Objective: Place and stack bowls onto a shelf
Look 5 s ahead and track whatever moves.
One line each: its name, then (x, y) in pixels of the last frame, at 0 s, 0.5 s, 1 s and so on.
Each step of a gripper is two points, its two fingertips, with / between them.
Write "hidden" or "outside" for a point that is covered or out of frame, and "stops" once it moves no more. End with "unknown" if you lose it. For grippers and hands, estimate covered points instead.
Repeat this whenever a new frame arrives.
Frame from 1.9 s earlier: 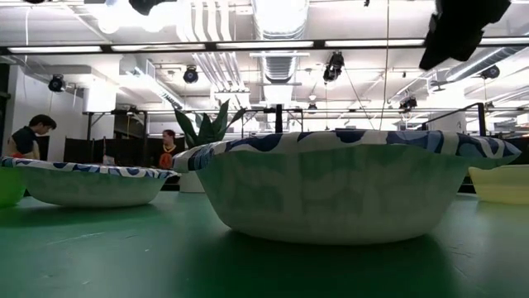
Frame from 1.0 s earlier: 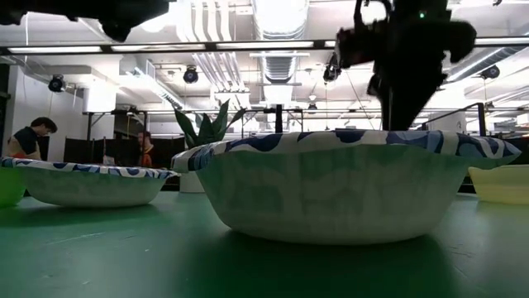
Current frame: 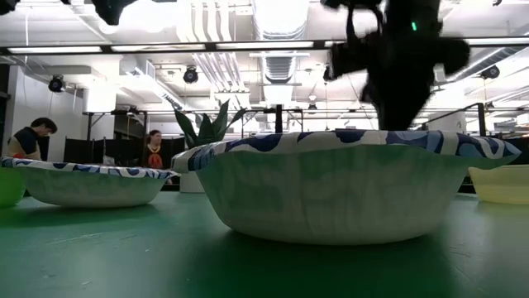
blue-patterned paper bowl: hidden (323, 61) (326, 96) (329, 126) (330, 132) hidden hidden hidden hidden hidden hidden
yellow plastic bowl: (514, 184) (514, 184) (514, 184) (514, 184) (514, 184) (514, 184) (514, 184) (514, 184) (514, 184) (514, 184) (495, 169)
robot's right gripper: (389, 153)/(389, 153) (330, 37)/(330, 37) (341, 85)/(341, 85) (332, 118)/(332, 118) (329, 124)/(330, 123) (323, 111)/(324, 112) (375, 82)/(382, 91) (470, 121)/(482, 117) (499, 175)/(509, 168) (503, 204)/(514, 197) (499, 203)/(504, 200)

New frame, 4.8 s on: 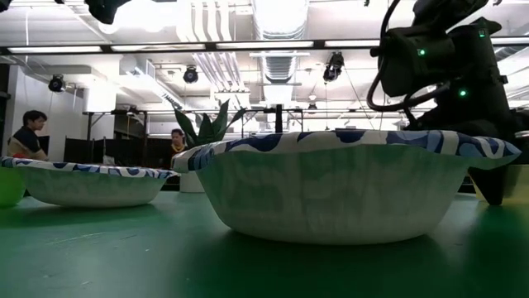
yellow plastic bowl: (514, 184) (467, 147) (419, 109) (393, 105) (395, 126) (396, 136) (396, 137) (395, 138) (393, 139) (392, 139) hidden
robot's right gripper: (501, 205)/(511, 198) (481, 190)/(481, 189) (402, 103)/(402, 103) (384, 102)/(384, 102) (385, 121)/(385, 121) (385, 130)/(386, 130) (384, 130)/(385, 130) (383, 131)/(386, 130) (374, 122)/(378, 122) (374, 125)/(374, 125) (373, 131)/(373, 131)

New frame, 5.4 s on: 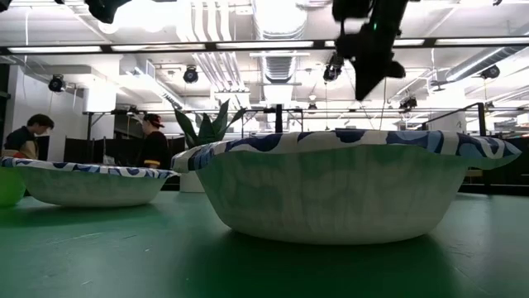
blue-patterned paper bowl: (341, 185) (341, 185) (341, 185) (341, 185) (340, 186) (340, 183) (339, 160) (338, 138) (334, 132) (331, 139) (328, 136)
robot's right gripper: (359, 100)/(359, 100) (349, 84)/(357, 91) (342, 125)/(346, 142) (337, 160)/(335, 169) (313, 180)/(312, 190) (315, 169)/(315, 169) (317, 65)/(317, 65) (346, 91)/(347, 91) (350, 126)/(350, 126) (344, 126)/(344, 127) (341, 119)/(343, 121)

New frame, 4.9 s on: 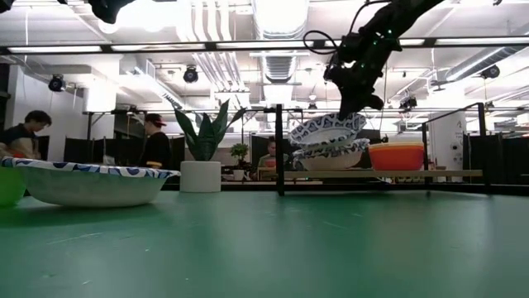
blue-patterned paper bowl: (327, 132) (329, 149) (328, 153) stops
green plastic bowl: (2, 184) (2, 184) (2, 184) (2, 184) (2, 184) (2, 184) (2, 184) (2, 184) (2, 184) (13, 157) (72, 64)
blue-patterned paper bowl: (91, 183) (91, 183) (91, 183) (91, 183) (91, 183) (91, 183) (91, 183) (91, 183) (91, 183) (111, 179) (106, 185)
robot's left gripper: outside outside outside outside (177, 14)/(177, 11) (162, 54)/(163, 51) outside outside outside outside (56, 5)/(56, 5)
robot's right gripper: (340, 119)/(341, 120) (346, 120)/(351, 122) (346, 144)/(349, 144) (334, 129)/(337, 130) (337, 61)/(338, 64) (382, 22)/(379, 27) outside/(400, 4) outside/(400, 1) outside/(400, 2) outside/(401, 3) outside

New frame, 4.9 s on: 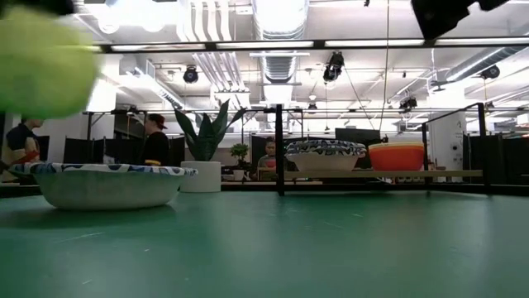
green plastic bowl: (40, 65) (201, 57) (301, 57) (337, 67) (355, 76) (373, 96) (382, 108) (380, 118) (382, 129) (391, 142) (397, 151)
robot's left gripper: outside (208, 25)/(208, 25) (303, 43)/(303, 43) (336, 65)/(336, 65) (355, 76)/(355, 76) (375, 95)/(375, 95) (383, 106)/(383, 106) (386, 103)/(386, 103) (382, 109)/(384, 111) (374, 93)/(379, 96) (335, 72)/(338, 70)
robot's right gripper: outside/(414, 1) outside outside outside outside outside outside outside outside outside outside

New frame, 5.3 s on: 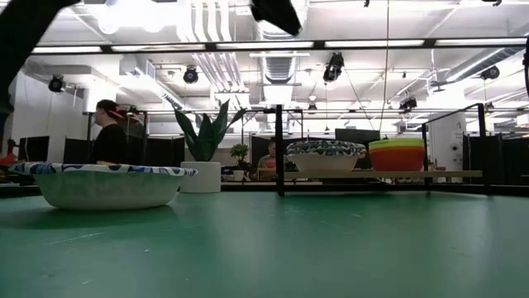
blue-patterned paper bowl: (106, 185) (106, 185) (106, 185) (106, 185) (106, 185) (106, 185) (106, 185) (108, 183) (147, 131) (233, 77) (308, 53)
robot's left gripper: (294, 35)/(295, 31) (259, 23)/(258, 16) (218, 5)/outside outside outside outside stops
robot's right gripper: outside outside outside outside (208, 10)/(207, 16) (154, 89)/(155, 91) (131, 145)/(133, 149) (139, 188)/(140, 188) (164, 127)/(164, 127) (241, 7)/(241, 7) (313, 63)/(313, 63)

